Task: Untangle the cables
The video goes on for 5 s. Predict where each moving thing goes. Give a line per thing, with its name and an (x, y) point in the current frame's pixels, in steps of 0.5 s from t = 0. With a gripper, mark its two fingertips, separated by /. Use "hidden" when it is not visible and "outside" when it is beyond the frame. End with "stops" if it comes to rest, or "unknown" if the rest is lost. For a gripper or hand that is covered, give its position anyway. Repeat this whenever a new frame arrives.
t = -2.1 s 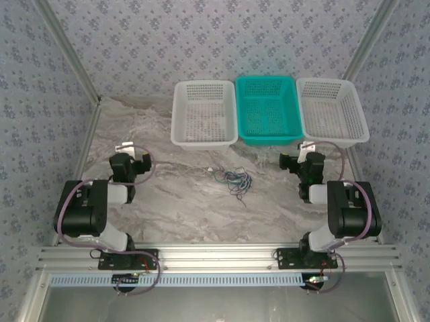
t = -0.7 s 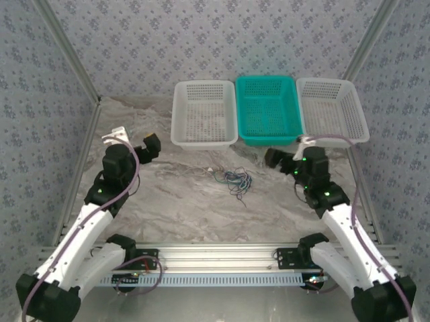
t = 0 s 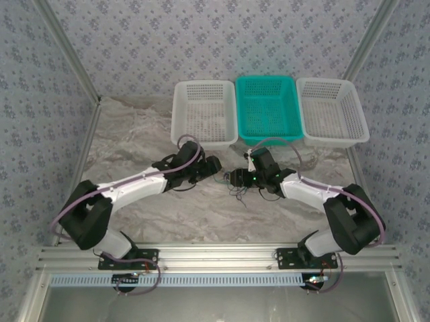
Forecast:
green cable: (230, 178) (229, 179) (229, 180) (221, 180) (219, 180) (218, 183) (212, 183) (200, 179) (210, 187) (209, 184) (208, 180)
green cable: (238, 180) (238, 180) (238, 180) (234, 179) (224, 179) (224, 182) (226, 178) (232, 171) (238, 175) (240, 174) (243, 174)
dark blue cable: (239, 183) (239, 182) (240, 181) (233, 182) (223, 184) (223, 185) (226, 181) (233, 177) (239, 183) (242, 182) (245, 181)
purple cable: (239, 186) (241, 184) (243, 183) (238, 184) (224, 186) (224, 187) (230, 184) (240, 183) (239, 189) (243, 187) (246, 186)
white cable: (237, 180) (241, 180) (245, 180) (240, 180) (222, 174) (221, 176) (225, 175) (231, 174) (242, 181) stops
robot's left gripper: (205, 173)/(218, 166) (221, 179)/(223, 178) (212, 169)/(213, 168) (192, 165)/(192, 164) (205, 169)/(206, 169) (199, 172)/(200, 172) (181, 171)/(182, 171) (143, 170)/(144, 170) (170, 167)/(171, 167) (173, 165)/(174, 165) (175, 166)/(175, 166)
robot's right gripper: (232, 178)/(245, 178) (234, 178)/(242, 179) (254, 179)/(255, 180) (265, 182)/(269, 183) (226, 166)/(243, 164) (217, 184)/(230, 182) (235, 178)/(235, 178) (268, 181)/(268, 181) (248, 176)/(263, 178) (233, 159)/(248, 163) (228, 181)/(232, 184)

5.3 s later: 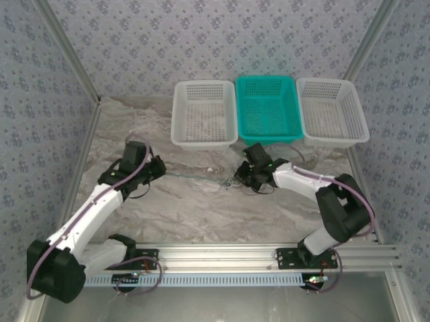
green cable: (207, 178) (195, 175) (184, 172) (182, 158) (190, 125) (201, 111) (212, 116) (219, 118) stops
green cable: (245, 173) (256, 172) (268, 172) (266, 168) (266, 167) (268, 168) (269, 169) (269, 170) (265, 168) (254, 165) (239, 162)
dark blue cable: (247, 180) (259, 178) (272, 176) (269, 173) (268, 172) (269, 173) (270, 173) (271, 174) (264, 174) (251, 174) (237, 172)
purple cable: (249, 184) (260, 184) (271, 184) (265, 183) (262, 182) (262, 183) (263, 184) (263, 184) (258, 184) (247, 184) (235, 184)
white cable: (243, 180) (256, 178) (270, 175) (269, 173) (268, 173) (269, 174) (270, 176) (270, 176) (265, 178) (253, 178) (239, 178)
robot's left gripper: (161, 166)/(162, 166) (149, 173)/(149, 172) (126, 175)/(127, 174) (145, 151)/(145, 150) (153, 106)/(154, 106) (168, 85)/(168, 85) (202, 105)/(202, 105) (184, 109)/(203, 112) (166, 96)/(189, 95) (199, 151)/(216, 159) (197, 161)/(211, 176)
robot's right gripper: (240, 179)/(240, 179) (263, 181)/(263, 182) (294, 188)/(294, 188) (282, 175)/(282, 175) (281, 173)/(281, 173) (281, 173)/(282, 174) (282, 174)/(283, 175) (283, 174)/(283, 174) (280, 173)/(280, 173) (254, 157)/(255, 157) (240, 153)/(240, 152)

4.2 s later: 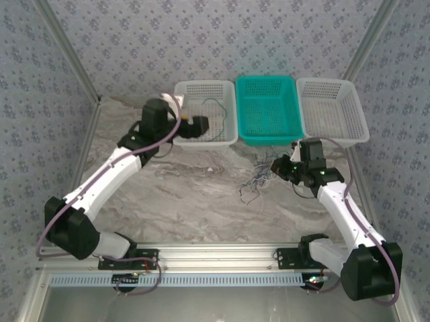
green cable: (263, 167) (248, 164) (233, 161) (229, 162) (228, 165) (224, 168) (226, 172) (228, 173) (230, 173) (231, 175) (231, 178)
dark blue cable: (260, 174) (245, 173) (231, 172) (227, 170) (226, 172) (221, 178) (221, 179) (221, 180) (223, 177) (227, 179) (230, 183)
purple cable: (255, 184) (243, 184) (230, 183) (223, 173) (218, 169) (216, 181) (216, 184) (216, 184) (219, 181) (224, 184) (227, 190)
white cable: (262, 178) (247, 178) (233, 178) (225, 172) (223, 168) (224, 174) (221, 169) (220, 169) (223, 169) (226, 171) (228, 176)
robot's left gripper: (187, 118)/(207, 119) (194, 160)/(210, 171) (202, 158)/(215, 173) (213, 168)/(213, 168) (192, 161)/(206, 167) (203, 131)/(214, 134) (201, 151)/(216, 148) (188, 166)/(206, 161) stops
robot's right gripper: (271, 167)/(272, 167) (248, 157)/(248, 157) (233, 156)/(233, 156) (231, 157)/(232, 157) (242, 160)/(243, 160) (227, 163)/(228, 161) (225, 164)/(227, 162) (236, 167)/(254, 165) (238, 170)/(244, 170) (244, 176)/(245, 176) (239, 177)/(250, 175)

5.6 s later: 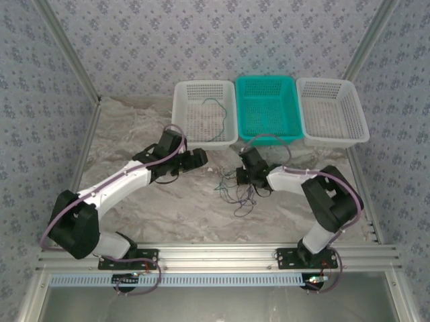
green cable: (229, 184) (237, 164) (242, 159) (243, 157) (242, 161) (241, 162) (239, 162) (201, 152) (182, 134) (196, 117) (200, 119)
dark blue cable: (239, 187) (244, 176) (251, 171) (250, 170) (247, 175) (244, 178) (243, 179) (252, 175) (259, 174) stops
purple cable: (244, 199) (246, 185) (252, 179) (251, 178) (248, 183) (241, 185) (238, 189) (253, 191) (267, 190) stops
white cable: (238, 182) (247, 161) (257, 152) (257, 152) (254, 162) (247, 169) (244, 171) (254, 168) (263, 168) stops
robot's left gripper: (186, 166)/(204, 159) (208, 164)/(219, 152) (228, 161)/(232, 153) (236, 159)/(238, 154) (224, 148)/(224, 148) (221, 152)/(221, 152) (223, 151)/(224, 151) (172, 141)/(172, 141) (163, 148)/(163, 147) (170, 113)/(170, 113) (191, 108)/(191, 108)
robot's right gripper: (242, 173)/(243, 173) (251, 154)/(251, 154) (263, 145)/(263, 145) (264, 141)/(264, 141) (261, 164)/(262, 164) (247, 171)/(261, 167) (230, 164)/(243, 154) (250, 163)/(253, 162) (251, 167)/(260, 167) (256, 154)/(276, 154) (259, 158)/(280, 158)

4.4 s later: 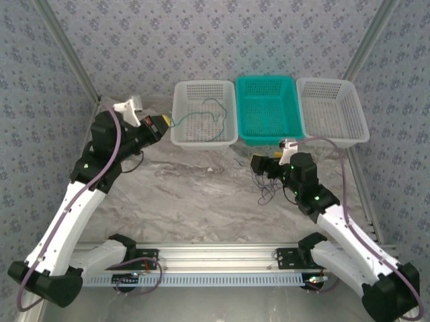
green cable: (196, 117) (199, 119) (203, 121) stops
dark blue cable: (259, 174) (259, 174) (259, 174) (259, 174) (259, 174) (246, 176) (232, 172) (228, 167) (228, 168) (228, 169) (228, 172)
purple cable: (267, 190) (267, 190) (267, 190) (267, 190) (267, 190) (248, 191) (224, 189) (220, 189) (219, 189) (219, 190) (216, 190)
white cable: (264, 170) (264, 170) (264, 170) (264, 170) (264, 170) (250, 174) (228, 175) (220, 175) (220, 176) (220, 176) (213, 176)
robot's left gripper: (168, 120)/(168, 119) (190, 105)/(190, 105) (176, 115)/(194, 112) (198, 131)/(216, 133) (203, 159)/(220, 160) (211, 161)/(228, 161) (216, 165)/(231, 163) (192, 177)/(204, 172) (193, 159)/(212, 161) (208, 157)/(225, 165) (204, 146)/(205, 146)
robot's right gripper: (254, 155)/(274, 155) (258, 158)/(278, 158) (260, 161)/(281, 161) (257, 164)/(276, 168) (256, 169)/(257, 169) (247, 157)/(247, 157) (230, 152)/(231, 152) (275, 131)/(275, 131) (244, 145)/(244, 145) (235, 150)/(235, 150) (241, 159)/(250, 158)

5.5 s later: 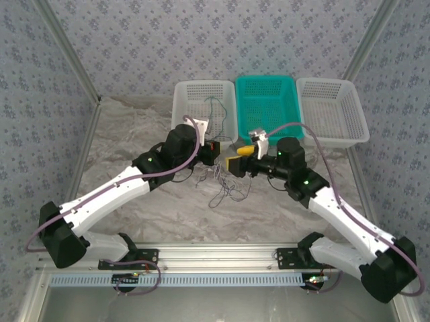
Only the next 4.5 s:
dark blue cable: (231, 175) (233, 176) (235, 163) (233, 155) (235, 153) (241, 153) (247, 154) (252, 154) (253, 151) (258, 149)
purple cable: (220, 188) (222, 189) (227, 189) (230, 180) (228, 176) (218, 175) (226, 179) (247, 188) (245, 187) (234, 180)
white cable: (218, 175) (221, 176) (223, 174) (224, 169) (222, 169) (215, 170) (225, 174) (248, 179) (247, 178) (232, 172)
robot's left gripper: (219, 145)/(219, 145) (221, 146)/(223, 146) (212, 162)/(225, 172) (220, 154)/(234, 164) (200, 169)/(209, 172) (187, 176)/(199, 178) (177, 178)/(194, 181) (220, 149)/(237, 161) (239, 159)/(253, 166) (218, 160)/(226, 159)
robot's right gripper: (226, 160)/(238, 152) (215, 152)/(216, 152) (219, 146)/(219, 146) (221, 139)/(221, 139) (231, 132)/(231, 132) (260, 115)/(260, 115) (273, 109)/(273, 109) (246, 124)/(246, 124) (247, 123)/(247, 123) (283, 109)/(283, 110)

